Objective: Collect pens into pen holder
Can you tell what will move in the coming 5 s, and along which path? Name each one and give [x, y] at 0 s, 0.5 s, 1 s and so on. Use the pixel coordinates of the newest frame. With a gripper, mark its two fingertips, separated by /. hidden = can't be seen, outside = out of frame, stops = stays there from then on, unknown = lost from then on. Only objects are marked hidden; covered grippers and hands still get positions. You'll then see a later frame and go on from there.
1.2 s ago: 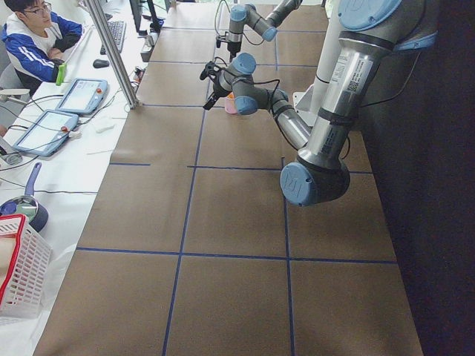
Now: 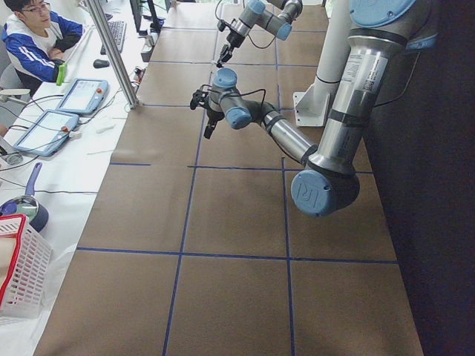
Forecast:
purple pen: [221, 68] [225, 75] [229, 81] [232, 88] [233, 96] [234, 102] stops
robot's left gripper: [206, 141]/[213, 126] [199, 156]/[204, 140] [198, 166]/[203, 150] [198, 170]/[202, 154] [198, 170]/[202, 154] [198, 170]/[202, 154] [193, 175]/[198, 157] [187, 198]/[193, 179] [183, 236]/[191, 214] [186, 258]/[194, 233] [194, 269]/[201, 243]
robot's right gripper: [218, 70]/[218, 68] [225, 75]/[224, 74] [227, 83]/[226, 82] [226, 86]/[225, 84] [227, 88]/[226, 86] [231, 87]/[226, 80] [228, 68]/[223, 59] [222, 36]/[219, 27] [227, 14]/[224, 7] [229, 10]/[228, 3] [235, 7]/[235, 2]

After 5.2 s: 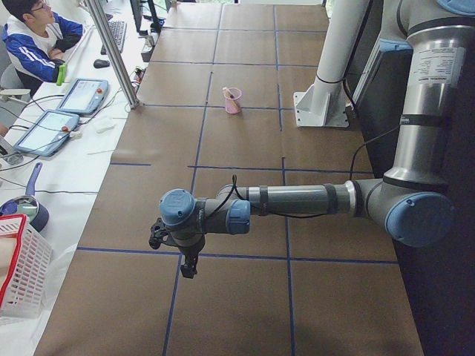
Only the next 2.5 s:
robot's left gripper: [194, 272]/[202, 245] [195, 262]/[202, 235] stops

